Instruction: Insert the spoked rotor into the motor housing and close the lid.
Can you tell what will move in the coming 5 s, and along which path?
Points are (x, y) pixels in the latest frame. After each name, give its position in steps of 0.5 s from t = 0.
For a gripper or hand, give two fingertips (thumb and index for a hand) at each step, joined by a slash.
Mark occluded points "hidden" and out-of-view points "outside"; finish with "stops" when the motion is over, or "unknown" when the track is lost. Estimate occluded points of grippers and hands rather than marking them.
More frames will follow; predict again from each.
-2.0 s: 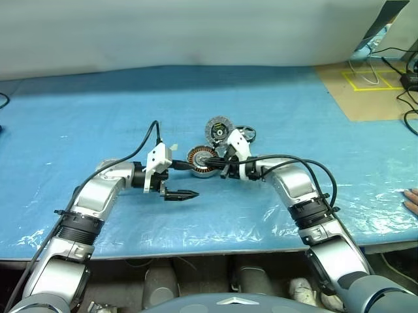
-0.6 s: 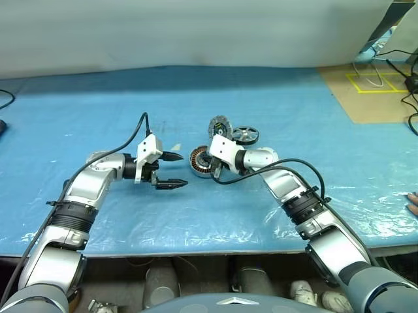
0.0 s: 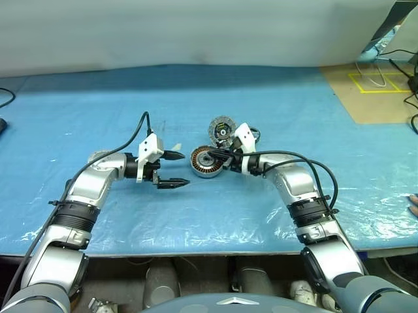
spoked rotor: (247, 135) (248, 136) (248, 137) (248, 136) (248, 135) (247, 135) (245, 137) (248, 142) (256, 149) (257, 159) (255, 160)
left gripper: (185, 156)/(190, 182) (185, 156)/(190, 182) (187, 158)/(192, 183) (188, 159)/(193, 185) (189, 160)/(194, 186) (190, 160)/(195, 185) (190, 160)/(195, 186) (191, 160)/(196, 186) (192, 160)/(198, 185) (192, 161)/(197, 187) (192, 164)/(197, 189)
right gripper: (208, 151)/(207, 153) (205, 155)/(204, 157) (206, 159)/(204, 161) (226, 153)/(225, 155) (250, 137)/(249, 141) (236, 129)/(235, 136) (240, 132)/(239, 143) (246, 137)/(245, 151) (255, 142)/(255, 158) (259, 146)/(261, 167) (261, 140)/(263, 165)

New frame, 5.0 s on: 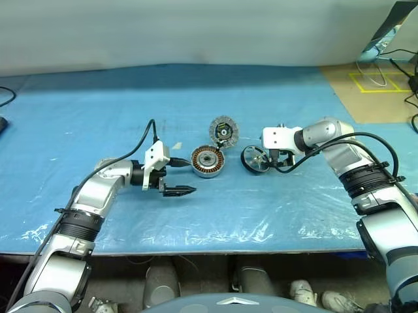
spoked rotor: (255, 160) (251, 160) (251, 160) (253, 162) (256, 163) (257, 164) (257, 163) (240, 156) (217, 149) (213, 153) (209, 156)
left gripper: (192, 164)/(197, 189) (193, 165)/(198, 191) (192, 167)/(198, 193) (192, 168)/(197, 194) (192, 168)/(197, 194) (192, 168)/(197, 194) (193, 166)/(198, 191) (189, 161)/(195, 186) (185, 155)/(191, 180) stops
right gripper: (261, 140)/(263, 165) (250, 138)/(255, 166) (245, 144)/(253, 171) (244, 149)/(253, 175) (251, 156)/(254, 168) (253, 156)/(255, 168) (253, 155)/(253, 166) (239, 147)/(235, 157) (219, 141)/(214, 148) (218, 143)/(212, 153) (217, 146)/(211, 158)

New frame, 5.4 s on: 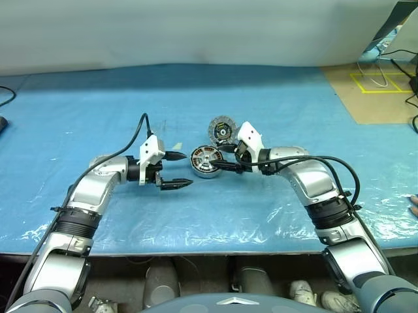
round grey motor lid: (223, 131) (223, 131) (223, 131) (222, 132) (221, 131) (219, 134) (209, 149) (203, 158) stops
left gripper: (187, 156)/(193, 181) (186, 153)/(193, 178) (185, 149)/(192, 173) (187, 150)/(194, 173) (189, 150)/(196, 174) (189, 150)/(196, 173) (182, 147)/(189, 170) (180, 148)/(187, 171) (181, 152)/(187, 175) stops
right gripper: (217, 147)/(210, 162) (211, 150)/(206, 160) (203, 154)/(201, 158) (210, 150)/(209, 153) (226, 142)/(225, 145) (230, 137)/(229, 140) (212, 147)/(211, 149) (202, 153)/(200, 156) (207, 143)/(199, 157) (204, 146)/(193, 168) (205, 147)/(197, 167)
human hand: (417, 195)/(410, 198) (417, 195)/(410, 198) (417, 195)/(410, 198) (416, 194)/(408, 197) (414, 192)/(407, 195) (415, 193)/(408, 196) outside outside outside (393, 192)/(401, 198) (393, 192)/(401, 198)

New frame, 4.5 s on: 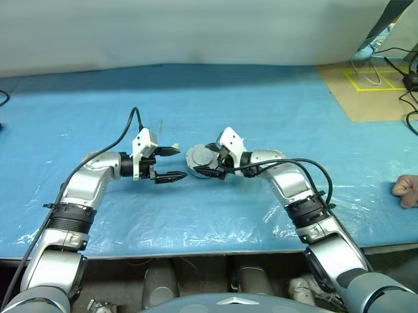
right gripper: (204, 146)/(193, 168) (205, 147)/(197, 167) (208, 149)/(200, 167) (205, 146)/(196, 163) (207, 146)/(197, 163) (206, 146)/(197, 163) (206, 147)/(198, 164) (208, 148)/(200, 166) (207, 148)/(199, 165) (208, 147)/(199, 164) (211, 146)/(201, 161)

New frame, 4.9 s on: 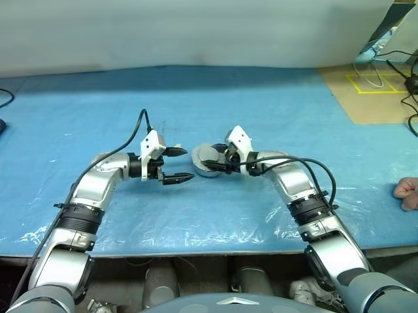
round grey motor lid: (208, 156) (207, 154) (208, 155) (210, 156) (212, 160) (216, 163) (217, 161) stops
motor housing with copper coils: (208, 162) (208, 161) (209, 161) (210, 162) (212, 164) (216, 166) (218, 167) stops
right gripper: (211, 146)/(201, 162) (212, 143)/(202, 158) (212, 144)/(203, 160) (213, 145)/(203, 162) (215, 149)/(206, 166) (220, 153)/(210, 167) stops
human hand: (394, 194)/(402, 200) (396, 196)/(405, 202) (396, 196)/(405, 202) (396, 197)/(405, 203) (398, 200)/(407, 206) (399, 200)/(408, 206) (401, 201)/(410, 207) (401, 200)/(410, 206) (400, 200)/(409, 206) (399, 199)/(407, 205) (397, 198)/(406, 204)

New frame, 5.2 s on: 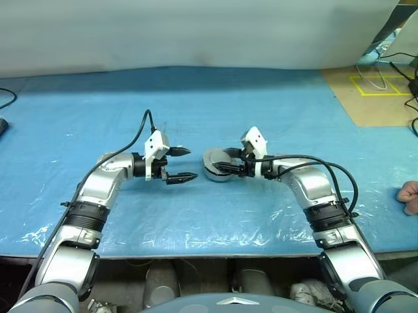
right gripper: (223, 151)/(212, 164) (221, 151)/(211, 167) (219, 152)/(210, 169) (217, 152)/(207, 168) (218, 152)/(207, 168) (222, 154)/(212, 169) (221, 156)/(211, 171) (220, 156)/(210, 173) (219, 156)/(210, 174) (217, 155)/(208, 171) (216, 153)/(206, 169)
human hand: (397, 198)/(406, 203) (396, 198)/(405, 203) (394, 195)/(402, 201) (390, 193)/(398, 198) (392, 196)/(400, 201) (398, 201)/(407, 207) (398, 201)/(407, 207) (398, 200)/(406, 206) (396, 199)/(404, 204) (392, 197)/(400, 202) (387, 195)/(397, 201)

